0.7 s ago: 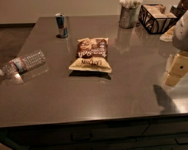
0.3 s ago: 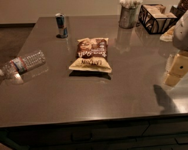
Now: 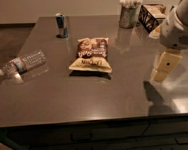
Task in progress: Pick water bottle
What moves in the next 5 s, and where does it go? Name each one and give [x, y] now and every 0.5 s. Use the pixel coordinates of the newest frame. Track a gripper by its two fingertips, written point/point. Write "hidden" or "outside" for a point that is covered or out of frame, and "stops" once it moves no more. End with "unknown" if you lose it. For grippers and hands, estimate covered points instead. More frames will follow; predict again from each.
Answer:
robot gripper: [156, 83]/[150, 36] [132, 74]/[127, 31] [111, 67]/[107, 28] [93, 63]/[91, 25] [80, 62]/[78, 26] [70, 62]/[68, 26] [57, 63]/[54, 28] [45, 65]/[41, 32] [39, 68]/[33, 38] [34, 71]/[26, 48] [34, 69]/[27, 56]

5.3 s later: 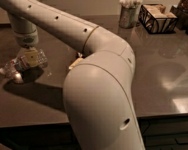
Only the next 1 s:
clear plastic water bottle: [25, 63] [24, 53] [23, 44]
robot gripper: [34, 66]/[29, 57] [36, 57]/[31, 47] [37, 47]/[32, 37]

